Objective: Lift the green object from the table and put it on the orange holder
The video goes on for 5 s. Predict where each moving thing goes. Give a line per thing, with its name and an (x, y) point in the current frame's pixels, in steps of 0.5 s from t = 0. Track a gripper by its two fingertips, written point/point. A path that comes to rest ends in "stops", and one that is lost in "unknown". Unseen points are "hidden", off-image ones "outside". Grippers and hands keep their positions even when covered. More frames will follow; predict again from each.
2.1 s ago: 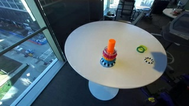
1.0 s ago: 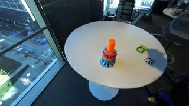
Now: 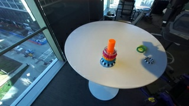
gripper: (172, 22)/(164, 27) (168, 29)/(159, 31) (167, 30)/(158, 33) (164, 34)/(155, 36) (162, 41)/(152, 43) (158, 45)/(148, 47) (154, 46)/(145, 48) (151, 46)/(143, 48) (149, 47)/(142, 49) (148, 46)/(140, 48) (148, 46)/(139, 49)

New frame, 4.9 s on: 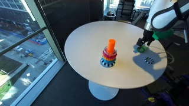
dark green ring: (141, 49) (141, 49) (141, 49) (141, 49) (141, 49) (142, 49) (143, 47) (147, 43) (151, 38) (150, 35) (150, 35)
gripper: (148, 46)/(139, 49) (148, 46)/(139, 50) (148, 47)/(139, 51) (147, 48)/(138, 51) (146, 47)/(137, 51) (144, 48)/(138, 51) (145, 47)/(139, 49) (150, 42)/(143, 45) (154, 37)/(146, 40) (153, 34)/(145, 36) (153, 34)/(145, 36)

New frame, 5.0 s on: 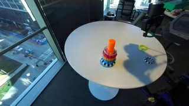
dark green ring: (150, 35) (144, 35) (135, 31) (126, 32) (119, 36) (116, 39) (115, 40) (114, 42) (114, 44) (112, 48) (110, 50)
gripper: (153, 34)/(145, 36) (146, 34)/(139, 37) (137, 29)/(130, 33) (128, 30)/(121, 34) (121, 34)/(114, 38) (118, 37)/(112, 41) (117, 38)/(111, 42) (117, 39)/(110, 43) (116, 43)/(109, 46) (118, 39)/(110, 45) (124, 31)/(116, 38)

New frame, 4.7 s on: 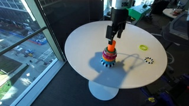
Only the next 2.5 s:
gripper: (119, 38)/(111, 44) (129, 27)/(121, 34) (146, 16)/(136, 22) (167, 12)/(156, 18) outside/(185, 9) outside

